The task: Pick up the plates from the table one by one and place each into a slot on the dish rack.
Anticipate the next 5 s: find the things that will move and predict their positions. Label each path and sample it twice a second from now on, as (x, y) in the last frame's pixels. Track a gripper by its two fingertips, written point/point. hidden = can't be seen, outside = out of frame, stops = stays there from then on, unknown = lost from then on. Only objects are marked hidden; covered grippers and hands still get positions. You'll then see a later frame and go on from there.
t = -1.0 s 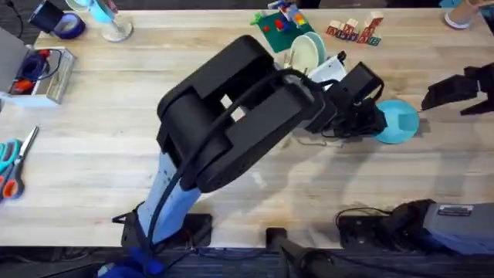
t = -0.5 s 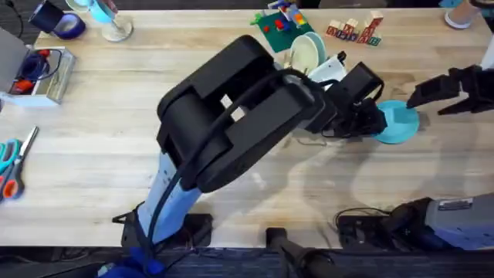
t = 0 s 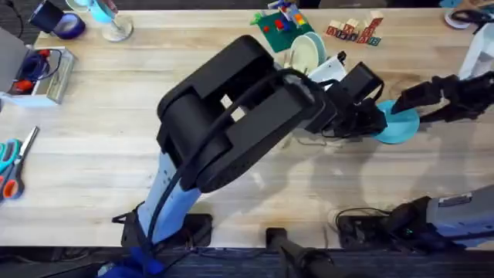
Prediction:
turquoise plate: (395, 121) (395, 121) (396, 121) (395, 119) (394, 117) (392, 115) (392, 97) (388, 73) (369, 38) (347, 13) (316, 24)
robot's left gripper: (377, 130)/(377, 130) (377, 130)/(377, 130) (377, 129)/(377, 129) (381, 125)/(381, 125) (365, 126)/(365, 126) (359, 110)/(359, 110) (293, 60)/(293, 60) (206, 38)/(206, 38) (153, 40)/(203, 40) stops
robot's right gripper: (395, 111)/(419, 119) (389, 113)/(404, 119) (397, 114)/(399, 114) (397, 112)/(399, 113) (396, 110)/(397, 111) (396, 108)/(397, 108) (405, 97)/(405, 97) (391, 53)/(391, 53) (381, 4)/(381, 4) outside (305, 4)/(305, 4)

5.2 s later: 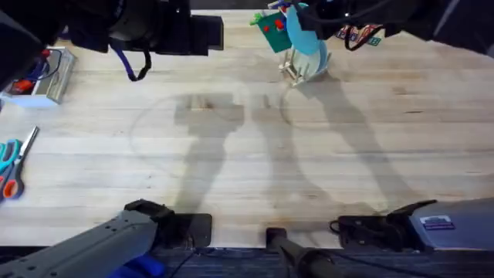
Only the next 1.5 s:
turquoise plate: (304, 29) (303, 40) (302, 51) (301, 60)
robot's right gripper: (304, 14)/(304, 14) (303, 29)/(303, 29) (299, 41)/(300, 41) (297, 43)/(303, 38)

